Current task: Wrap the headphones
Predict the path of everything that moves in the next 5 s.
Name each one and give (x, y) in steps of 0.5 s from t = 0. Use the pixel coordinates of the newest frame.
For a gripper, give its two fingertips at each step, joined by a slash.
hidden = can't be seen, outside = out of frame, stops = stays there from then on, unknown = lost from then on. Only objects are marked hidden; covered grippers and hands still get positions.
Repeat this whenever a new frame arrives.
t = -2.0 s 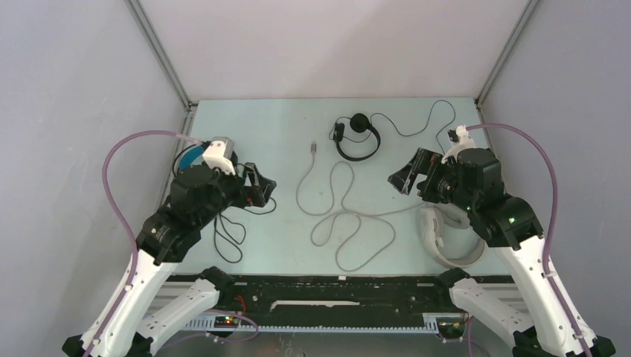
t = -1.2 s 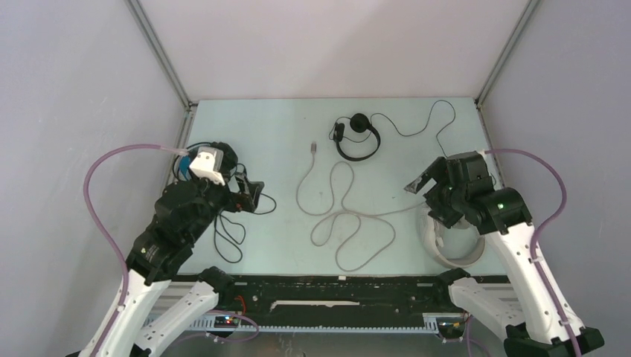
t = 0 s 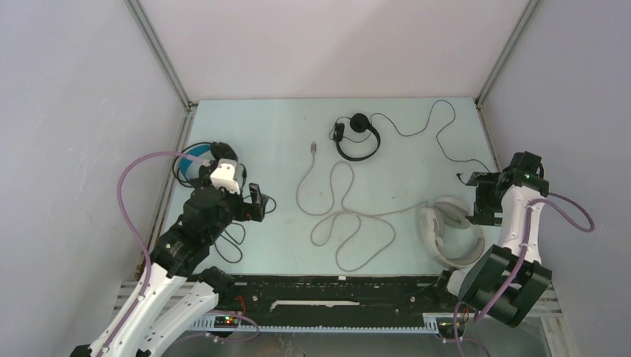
white over-ear headphones: (452, 232) (452, 231) (447, 220) (436, 194) (413, 166) (363, 163) (339, 180) (323, 185) (320, 184) stops
robot's left gripper: (238, 191)/(267, 196) (237, 190)/(266, 195) (239, 190)/(268, 195) (242, 190)/(270, 196) (246, 190)/(273, 197) (247, 191)/(273, 199) (234, 156)/(264, 161) (259, 134)/(286, 142) (279, 127)/(308, 148) (289, 133)/(313, 155) (300, 141)/(311, 154)
robot's right gripper: (468, 186)/(468, 216) (457, 192)/(455, 220) (447, 196)/(449, 212) (428, 177)/(436, 188) (392, 160)/(400, 164) (348, 180)/(353, 175) (330, 223)/(333, 207) (324, 227)/(326, 212) (319, 225)/(320, 210) (319, 221)/(320, 207) (319, 220)/(321, 205)

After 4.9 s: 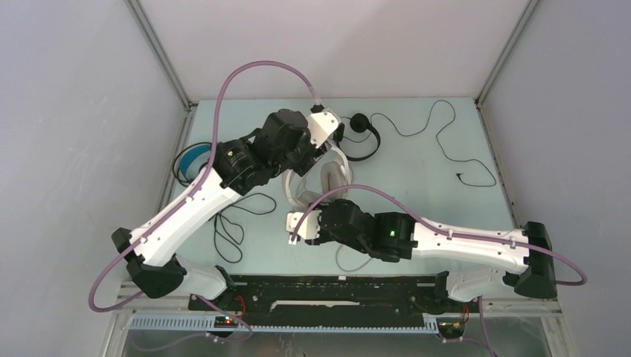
white over-ear headphones: (318, 182) (318, 180) (311, 173) (298, 158) (287, 160) (276, 149) (282, 151) (279, 148) (281, 149) (281, 148) (287, 148)
robot's left gripper: (297, 140)/(312, 155) (301, 153)/(301, 153) (279, 145)/(280, 145) (262, 139)/(262, 139) (247, 144)/(247, 144) (234, 132)/(234, 132) (244, 133)/(244, 133) (240, 127)/(240, 127) (245, 132)/(245, 132) (243, 130)/(243, 130) (250, 131)/(250, 131)
robot's right gripper: (319, 220)/(321, 205) (319, 224)/(322, 201) (323, 224)/(335, 191) (322, 226)/(336, 192) (325, 224)/(343, 194) (310, 205)/(324, 176) (306, 212)/(316, 187) (317, 232)/(320, 224) (324, 237)/(329, 226) stops

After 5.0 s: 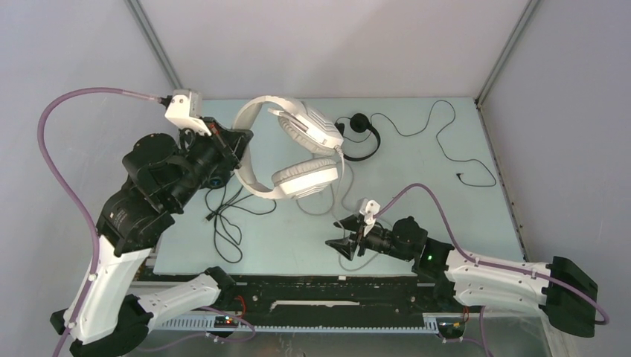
white over-ear headphones: (288, 148) (289, 145) (294, 152) (306, 195) (307, 230) (303, 252) (302, 255) (296, 235) (290, 219) (285, 193) (279, 168)
robot's left gripper: (250, 131)/(250, 131) (251, 128)/(252, 128) (260, 133)/(260, 133) (292, 163)/(292, 163) (305, 196)/(305, 196) (307, 214)/(307, 214) (308, 218)/(308, 218) (278, 204)/(278, 204) (265, 191)/(266, 191) (254, 176)/(254, 176) (236, 158)/(236, 158)
robot's right gripper: (325, 241)/(333, 225) (333, 231)/(335, 229) (333, 227)/(333, 227) (327, 207)/(327, 207) (331, 196)/(331, 196) (335, 196)/(335, 196) (333, 195)/(333, 195) (333, 194)/(333, 194) (316, 217)/(316, 217) (293, 215)/(294, 214) (286, 217)/(287, 215)

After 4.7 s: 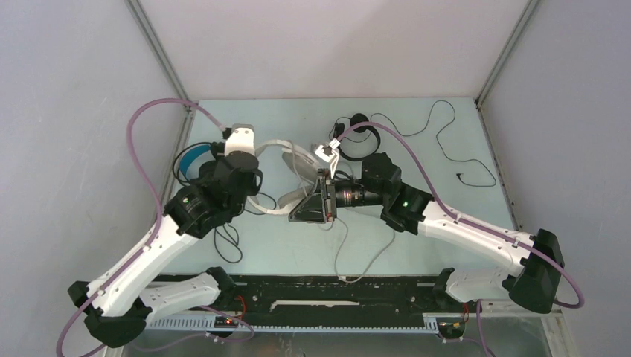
white over-ear headphones: (282, 178) (276, 158) (283, 158) (291, 159) (293, 159) (293, 156) (297, 159) (304, 179) (304, 207) (293, 228) (288, 232)
robot's left gripper: (246, 166)/(246, 166) (238, 155)/(238, 155) (248, 157)/(248, 157) (255, 153)/(255, 153) (258, 154)/(259, 154) (262, 153)/(262, 153) (269, 149)/(270, 149) (284, 165)/(284, 165) (284, 181)/(285, 181) (279, 200)/(280, 201) (277, 191)/(277, 191)
robot's right gripper: (288, 217)/(289, 215) (283, 223)/(284, 220) (297, 240)/(300, 232) (304, 243)/(305, 236) (310, 246)/(310, 246) (311, 240)/(311, 240) (311, 243)/(311, 243) (324, 219)/(324, 219) (335, 205)/(335, 205) (334, 222)/(334, 222) (334, 235)/(334, 235)

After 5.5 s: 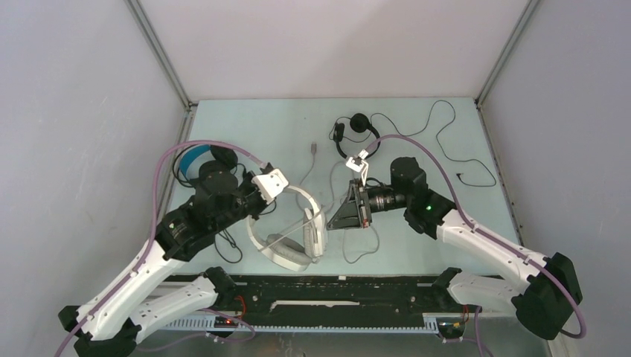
white over-ear headphones: (287, 229) (288, 221) (285, 209) (293, 203) (292, 192) (291, 181) (291, 171) (293, 174) (301, 186) (309, 195) (306, 193)
robot's left gripper: (275, 187)/(276, 187) (273, 180)/(274, 181) (264, 173)/(264, 173) (266, 174)/(266, 174) (260, 172)/(260, 172) (254, 168)/(254, 168) (250, 164)/(251, 164) (253, 161)/(253, 161) (268, 175)/(268, 175) (277, 176)/(277, 176) (280, 180)/(280, 180)
robot's right gripper: (327, 225)/(327, 225) (325, 222)/(325, 222) (312, 208)/(312, 208) (292, 202)/(292, 201) (288, 205)/(289, 204) (288, 215)/(289, 213) (288, 224)/(289, 220) (289, 222)/(289, 222) (303, 188)/(303, 188) (298, 186)/(298, 186) (294, 185)/(294, 185)

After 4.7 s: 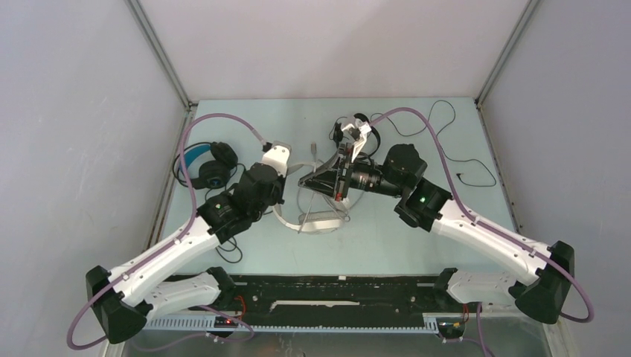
white over-ear headphones: (311, 197) (303, 190) (294, 178) (286, 168) (282, 165) (280, 161) (278, 157) (274, 153) (269, 151) (266, 149) (261, 148)
robot's left gripper: (280, 178)/(280, 178) (275, 181)/(275, 181) (258, 177)/(258, 177) (252, 172)/(252, 172) (252, 170)/(253, 170) (251, 168)/(251, 168) (247, 159)/(248, 159) (248, 162)/(248, 162) (239, 159)/(239, 159) (237, 156)/(237, 156) (229, 154)/(229, 154)
robot's right gripper: (298, 181)/(298, 181) (289, 191)/(289, 191) (276, 201)/(276, 201) (273, 213)/(273, 213) (276, 214)/(276, 214) (287, 230)/(288, 227) (291, 242)/(292, 239) (301, 237)/(301, 237) (306, 236)/(306, 236) (306, 242)/(306, 242) (307, 248)/(307, 248)

